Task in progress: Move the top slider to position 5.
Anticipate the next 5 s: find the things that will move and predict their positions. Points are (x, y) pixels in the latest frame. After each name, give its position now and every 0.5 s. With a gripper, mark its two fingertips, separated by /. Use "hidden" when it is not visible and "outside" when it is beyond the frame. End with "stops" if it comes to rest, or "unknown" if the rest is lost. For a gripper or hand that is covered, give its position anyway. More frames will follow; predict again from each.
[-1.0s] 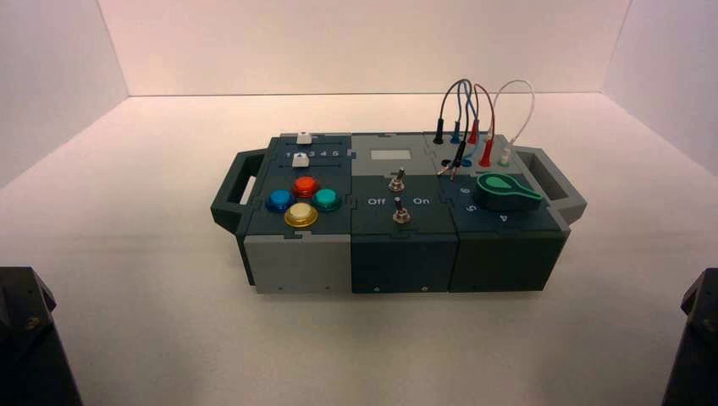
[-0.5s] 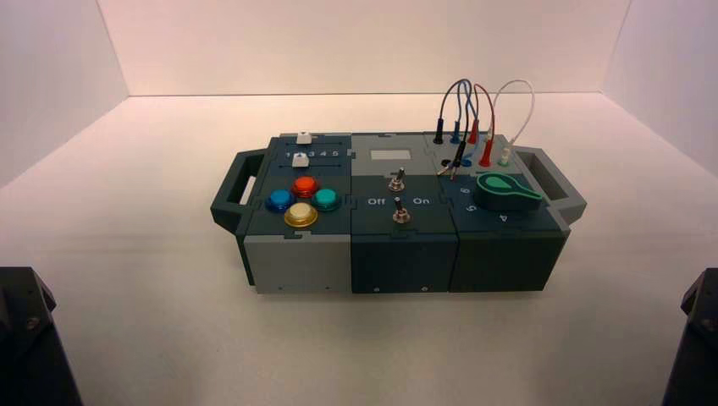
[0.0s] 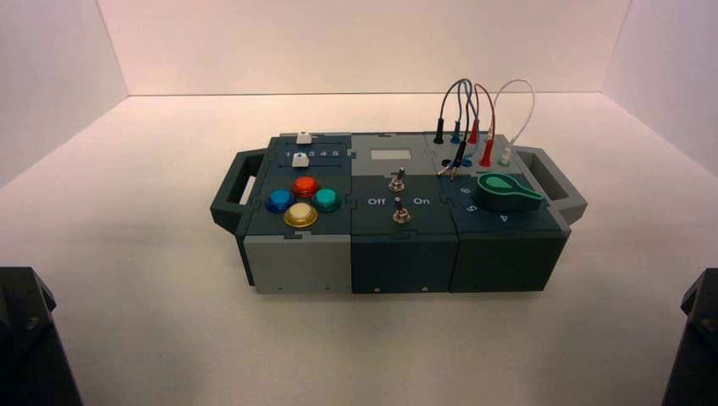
white slider knob: (304, 138) (304, 138) (304, 138) (304, 138) (304, 138) (304, 138) (304, 138) (304, 138) (308, 138) (319, 138) (321, 138)
robot's left gripper: outside outside (179, 15)/(180, 15) (221, 56)/(222, 56) (260, 87)/(260, 87) (270, 106)/(271, 106) (281, 119)/(281, 119) (286, 125)/(286, 125) (296, 130)/(296, 130) (310, 131)/(310, 131) (312, 132)/(312, 132)
robot's right gripper: outside outside outside outside (486, 29)/(487, 29) (454, 46)/(455, 46) (426, 61)/(426, 61) (414, 59)/(415, 59) stops

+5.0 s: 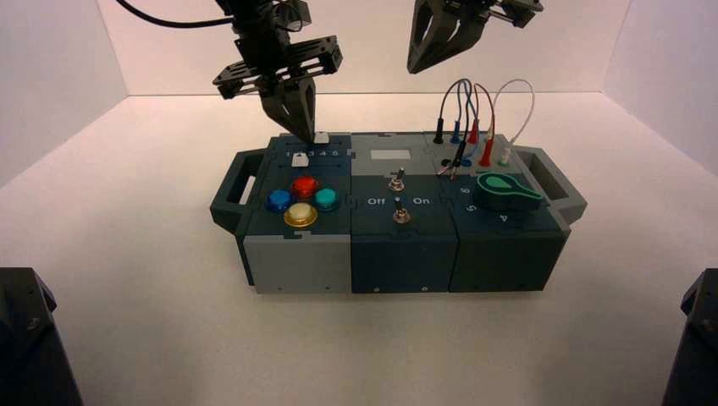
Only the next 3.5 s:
robot's left gripper: (312, 132)/(312, 132) (295, 129)/(295, 129) (314, 116)/(314, 116) (314, 127)/(314, 127) (318, 133)/(319, 133) (327, 132)/(327, 132) (331, 132)/(331, 132) (322, 125)/(322, 125)

